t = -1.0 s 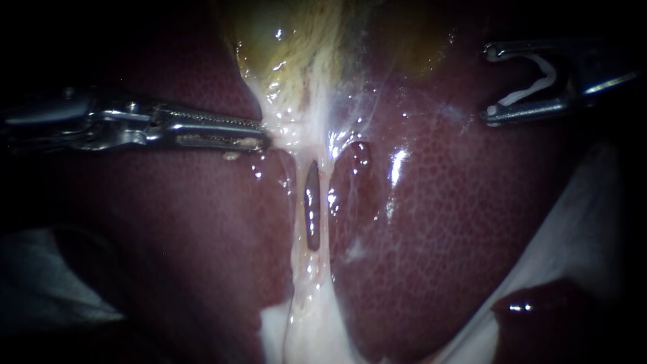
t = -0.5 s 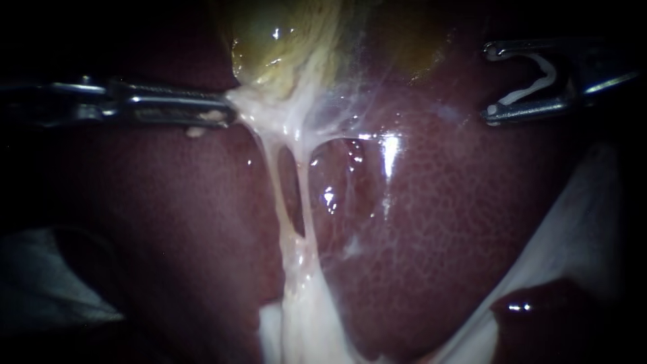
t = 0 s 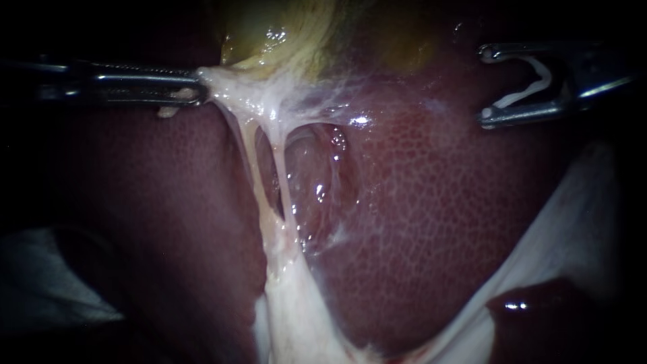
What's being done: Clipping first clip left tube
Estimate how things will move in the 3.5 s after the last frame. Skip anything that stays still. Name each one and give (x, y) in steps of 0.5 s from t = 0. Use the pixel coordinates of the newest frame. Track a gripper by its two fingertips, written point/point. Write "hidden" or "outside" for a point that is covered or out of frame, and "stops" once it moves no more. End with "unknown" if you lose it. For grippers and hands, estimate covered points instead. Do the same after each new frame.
white surgical clip: (523, 83) (453, 132) (383, 182) (328, 216) (309, 222) (298, 228) (281, 242) (271, 257)
left forceps gripper: (206, 78)/(204, 97) (210, 81)/(208, 100) (214, 84)/(213, 103) (216, 86)/(215, 106) stops
right clip applier gripper: (482, 53)/(482, 121) (415, 104)/(412, 170) (348, 155)/(341, 218) (298, 192)/(288, 250) (282, 200)/(272, 253) (270, 205)/(264, 259) (248, 222)/(248, 272) (235, 248)/(237, 281)

